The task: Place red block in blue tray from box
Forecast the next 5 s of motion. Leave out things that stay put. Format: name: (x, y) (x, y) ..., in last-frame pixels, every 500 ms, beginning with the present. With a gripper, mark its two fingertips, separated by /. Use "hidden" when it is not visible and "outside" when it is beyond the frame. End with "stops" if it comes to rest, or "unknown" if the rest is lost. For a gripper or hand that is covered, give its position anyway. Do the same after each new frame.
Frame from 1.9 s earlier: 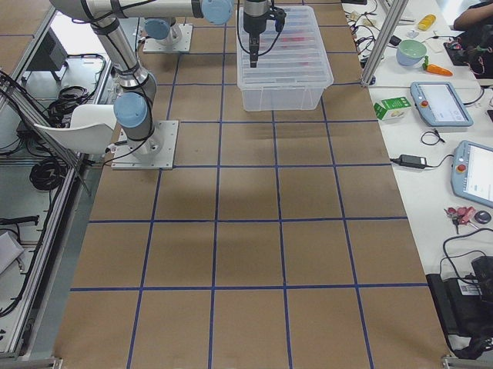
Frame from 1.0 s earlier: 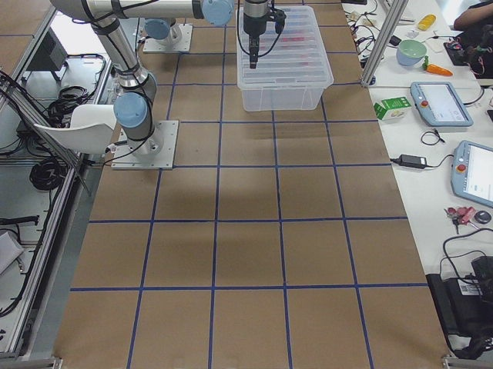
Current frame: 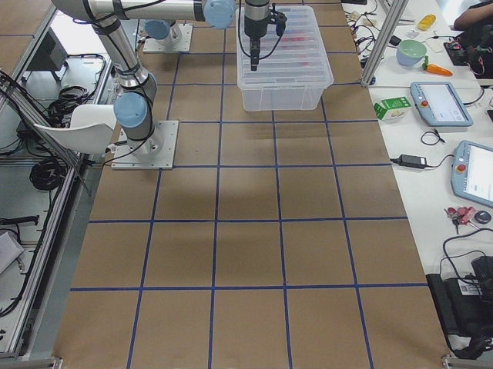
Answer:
clear plastic box lid: (282, 45) (282, 45) (282, 45) (282, 47) (283, 49) (283, 52) (284, 56) (285, 63) (286, 72) (287, 77) (287, 77)
robot's left gripper: outside outside outside outside outside outside outside outside/(257, 8) (259, 8)/(258, 17) (258, 15)/(256, 24) (259, 21)/(256, 31)
robot's right gripper: (254, 55)/(254, 70) (263, 65)/(263, 80) (278, 75)/(278, 90) (281, 81)/(281, 96) (282, 85)/(282, 100) (284, 91)/(285, 106) (285, 102)/(288, 117) (286, 113)/(289, 129) (287, 119)/(293, 135) (287, 122)/(293, 139) (288, 108)/(293, 125)

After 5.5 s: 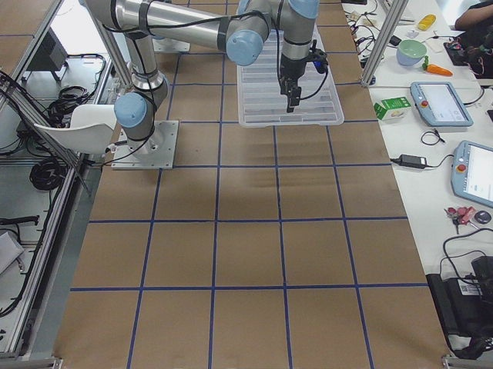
robot's left gripper: (258, 29)/(256, 38) (257, 33)/(255, 41) (256, 37)/(254, 46) (256, 39)/(255, 48) (256, 41)/(255, 48) (257, 42)/(257, 45) (259, 32)/(259, 35) (261, 7)/(261, 10) outside outside (266, 0)/(264, 3)
robot's right gripper: (284, 95)/(290, 112) (282, 94)/(287, 111) (278, 94)/(284, 111) (279, 92)/(284, 109) (278, 92)/(284, 110) (278, 93)/(283, 110) (278, 93)/(283, 111) (277, 94)/(283, 111) (277, 95)/(282, 112) (277, 100)/(282, 117) (279, 114)/(282, 132)

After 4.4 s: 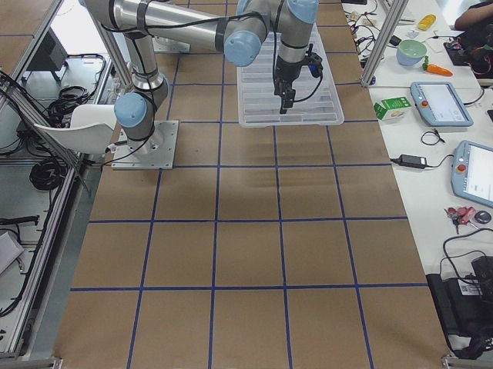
clear plastic box lid: (287, 77) (287, 77) (287, 77) (287, 76) (287, 75) (286, 69) (285, 60) (283, 53) (283, 49) (282, 45) (282, 45)
robot's left gripper: outside outside (266, 9)/(264, 11) (266, 14)/(265, 17) (269, 8)/(266, 14) outside/(265, 2) outside outside outside stops
robot's right gripper: (277, 98)/(282, 116) (277, 110)/(281, 128) (290, 131)/(293, 149) (292, 128)/(296, 146) (293, 126)/(297, 144) (294, 117)/(297, 134) (294, 107)/(296, 123) (293, 97)/(294, 113) (291, 89)/(291, 104) (290, 86)/(290, 101) (291, 85)/(290, 100)

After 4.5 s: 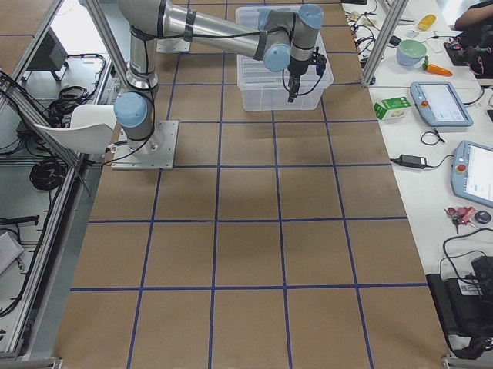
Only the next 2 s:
robot's right gripper: (290, 86)/(290, 101) (291, 85)/(291, 100) (288, 68)/(288, 83) (272, 49)/(271, 65) (268, 48)/(267, 63)

